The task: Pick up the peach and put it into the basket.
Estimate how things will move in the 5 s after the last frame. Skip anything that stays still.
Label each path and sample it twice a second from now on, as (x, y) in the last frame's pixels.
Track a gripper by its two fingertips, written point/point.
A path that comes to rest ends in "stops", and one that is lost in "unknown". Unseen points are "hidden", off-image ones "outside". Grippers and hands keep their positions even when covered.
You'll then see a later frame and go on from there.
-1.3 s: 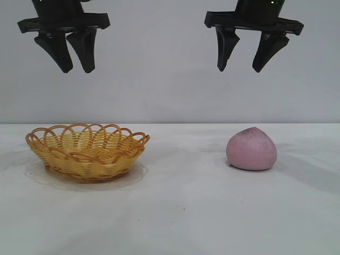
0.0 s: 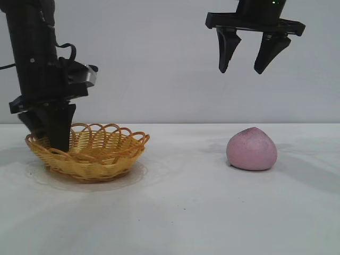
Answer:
yellow wicker basket: (88, 153) (122, 146) (131, 150) (131, 160) stops
robot's left gripper: (57, 160)/(63, 159) (85, 144)/(85, 144) (85, 167)/(89, 164) (74, 186)/(98, 168) (40, 135)/(63, 114) outside outside outside stops
robot's right gripper: (228, 77)/(250, 78) (233, 80)/(255, 80) (234, 81)/(256, 81) (234, 81)/(256, 81) (234, 81)/(256, 81) (233, 81)/(256, 81) (231, 81)/(253, 82) (237, 102)/(261, 102) (245, 116)/(269, 117) (241, 122)/(267, 123) (252, 158)/(266, 158)

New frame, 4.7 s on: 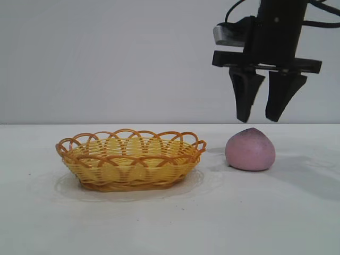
pink peach: (251, 150) (248, 149) (178, 62) (152, 130) (149, 148) stops
robot's right gripper: (246, 127)/(265, 127) (254, 153)/(257, 153) (179, 54)/(179, 54) (150, 120)/(150, 120) (132, 123)/(156, 126) (251, 77)/(279, 77) (307, 98)/(337, 98) outside outside stops

